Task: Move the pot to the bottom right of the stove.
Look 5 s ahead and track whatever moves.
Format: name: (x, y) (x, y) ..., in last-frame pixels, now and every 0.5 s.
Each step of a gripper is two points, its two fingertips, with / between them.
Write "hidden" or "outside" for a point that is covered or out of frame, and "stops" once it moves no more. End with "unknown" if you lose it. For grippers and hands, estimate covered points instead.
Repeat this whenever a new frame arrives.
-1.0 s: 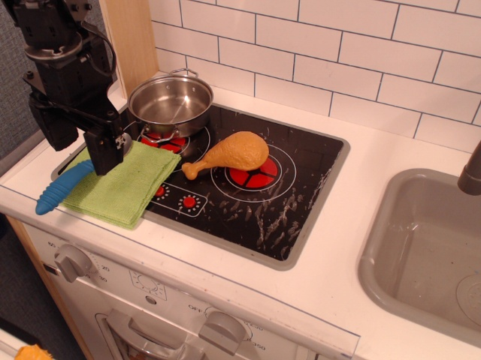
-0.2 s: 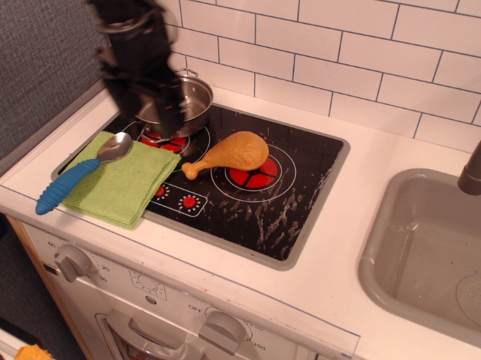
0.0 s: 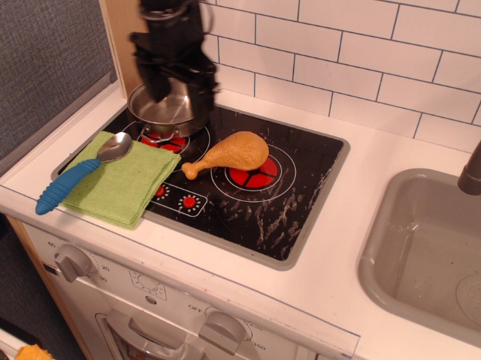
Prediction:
steel pot: (171, 106) (171, 106) (171, 106) (171, 101) (180, 92) (198, 152) (222, 186) (227, 209) (229, 212) stops
black robot gripper: (160, 99)/(201, 118) (189, 105)/(224, 122) (195, 115)/(212, 124) (196, 111)/(206, 119) (200, 92)/(210, 100) (218, 168)/(229, 177) (240, 209)/(252, 218) (242, 230)/(254, 240) (236, 217)/(256, 235) (216, 157)/(256, 196) (200, 162)/(247, 195)

